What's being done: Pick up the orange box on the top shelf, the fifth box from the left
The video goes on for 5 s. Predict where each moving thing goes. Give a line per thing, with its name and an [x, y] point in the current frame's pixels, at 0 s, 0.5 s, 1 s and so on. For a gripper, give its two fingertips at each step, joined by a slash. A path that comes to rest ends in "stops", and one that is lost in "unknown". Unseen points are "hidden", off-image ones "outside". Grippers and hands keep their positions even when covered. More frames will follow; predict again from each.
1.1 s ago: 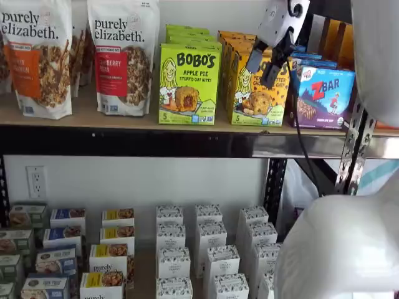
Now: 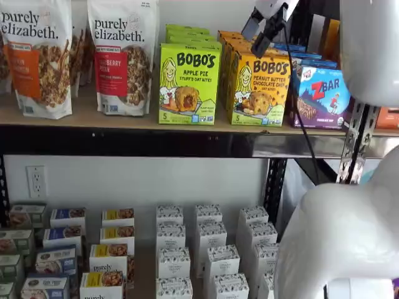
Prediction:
robot gripper: [246, 37]/[257, 55] [245, 33]/[254, 52] [245, 40]/[253, 60] [250, 51]/[257, 72] [250, 58]/[257, 79] [248, 62]/[255, 84] [247, 63]/[253, 85] [246, 64]/[251, 86] [246, 64]/[251, 86] [246, 65]/[250, 86] [246, 68]/[249, 85]

